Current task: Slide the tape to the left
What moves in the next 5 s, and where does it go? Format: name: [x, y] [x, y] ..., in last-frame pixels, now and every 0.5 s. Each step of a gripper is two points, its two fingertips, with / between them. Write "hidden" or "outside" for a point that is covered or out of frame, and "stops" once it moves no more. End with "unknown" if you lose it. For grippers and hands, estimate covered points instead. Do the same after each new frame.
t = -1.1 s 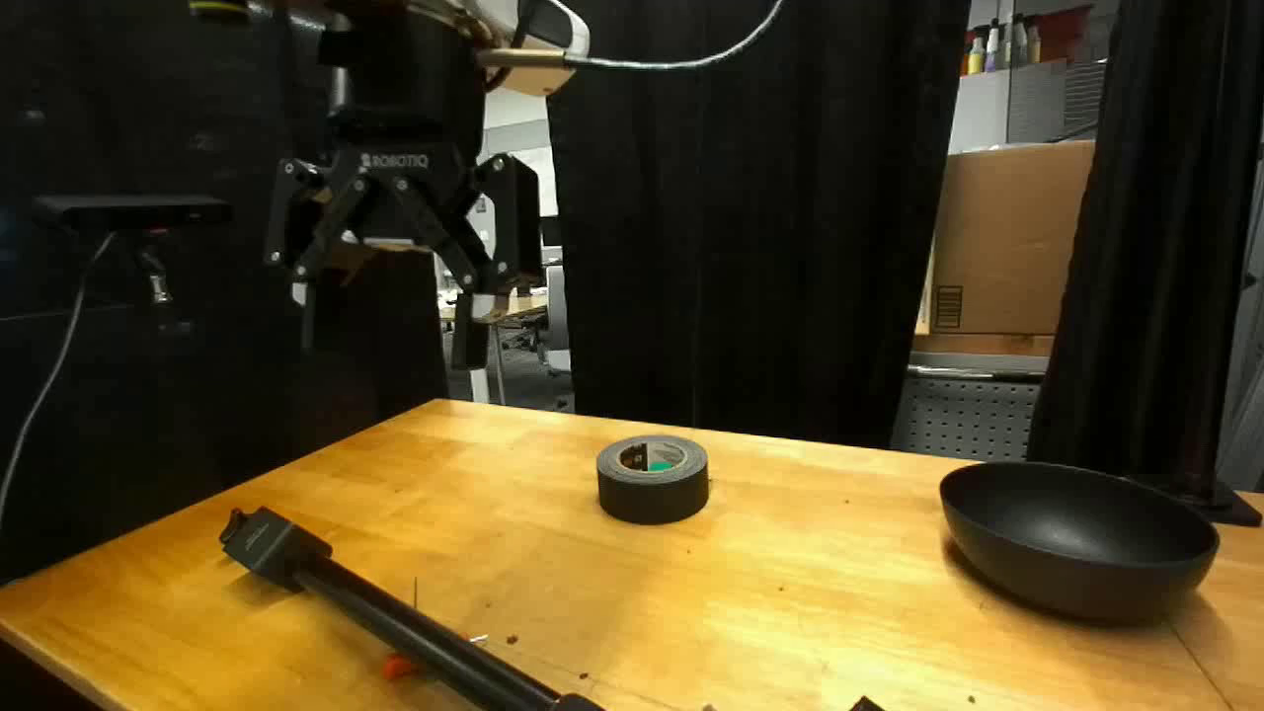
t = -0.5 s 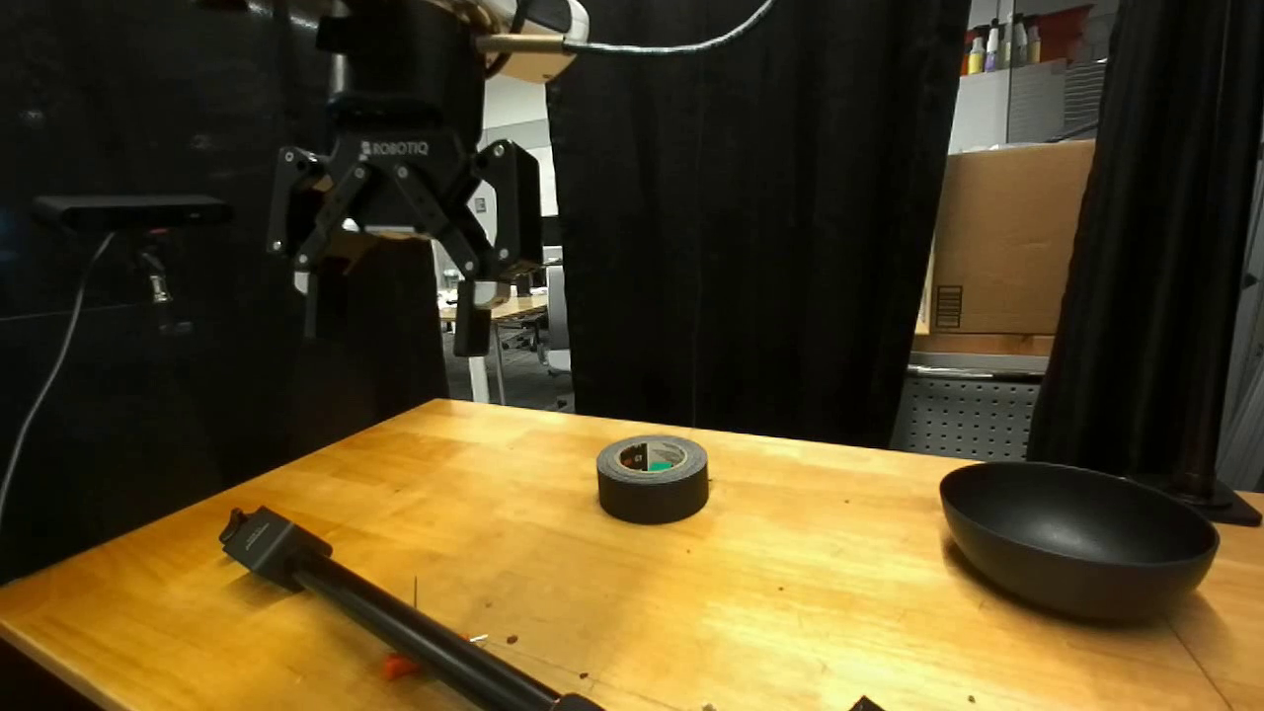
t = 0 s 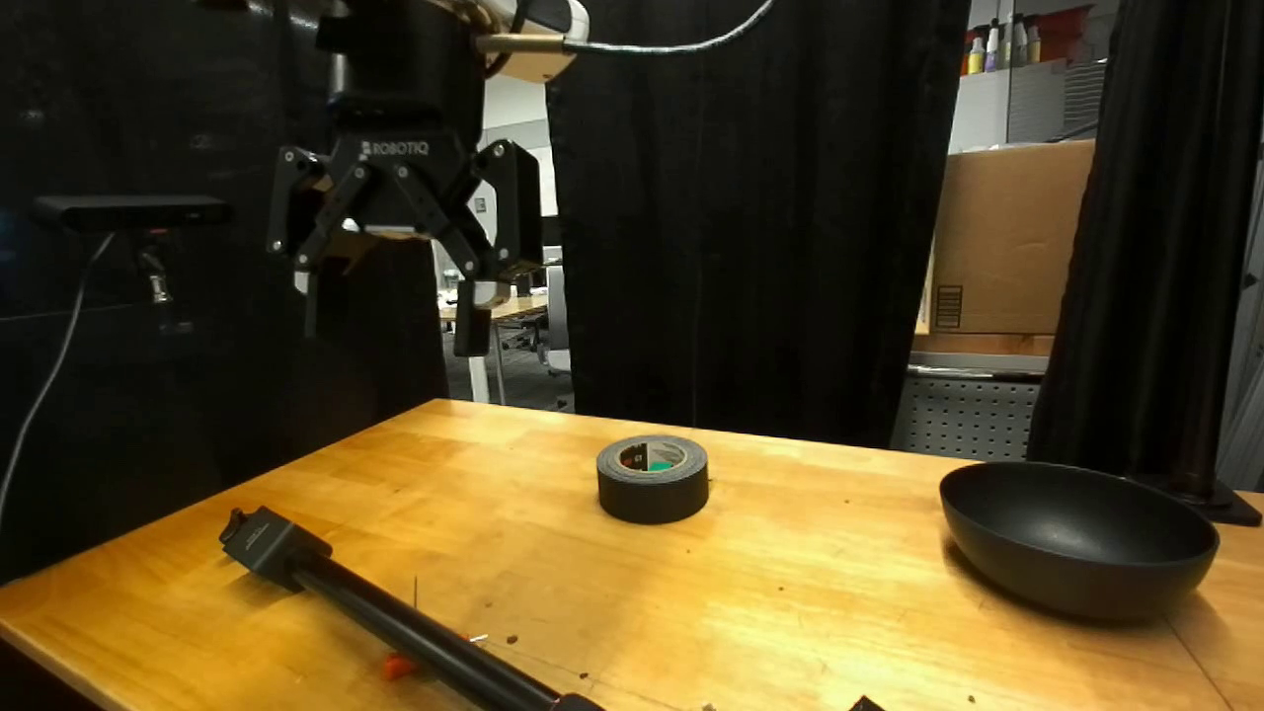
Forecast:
black tape roll: [652, 480] [652, 480] [652, 480] [652, 480] [652, 480] [652, 480] [652, 480] [652, 480] [652, 480] [643, 485] [621, 481]
gripper: [475, 354]/[338, 344] [541, 370]/[426, 363] [604, 379]/[517, 374] [666, 380]/[584, 373] [672, 404]/[592, 395] [657, 419]/[581, 409] [642, 453]/[568, 442] [637, 469]/[563, 457] [636, 482]/[565, 469] [617, 487]/[584, 481] [598, 475]/[573, 471]

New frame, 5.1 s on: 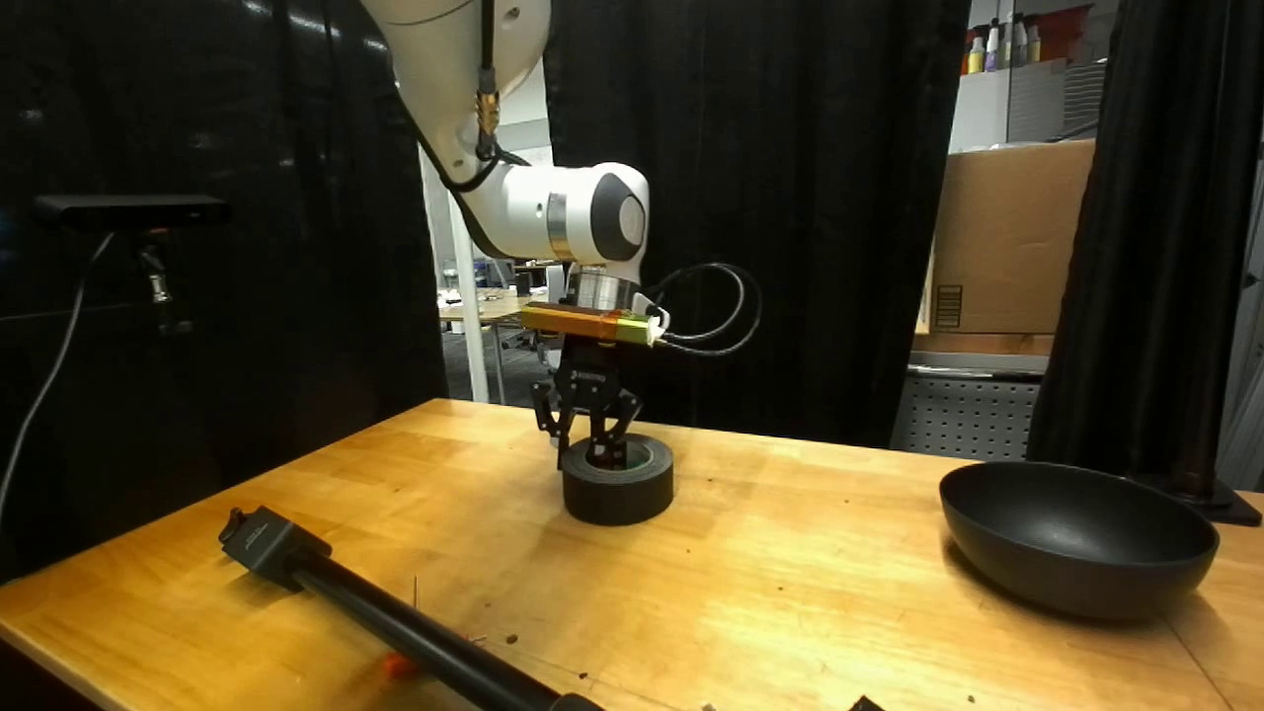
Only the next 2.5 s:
black tape roll: [618, 480] [528, 471] [472, 466] [443, 460] [437, 461] [431, 462]
gripper: [588, 473]/[564, 469] [500, 468]/[477, 465] [449, 464]/[426, 466] [413, 458]/[390, 463] [414, 460]/[376, 468] [414, 460]/[374, 468]

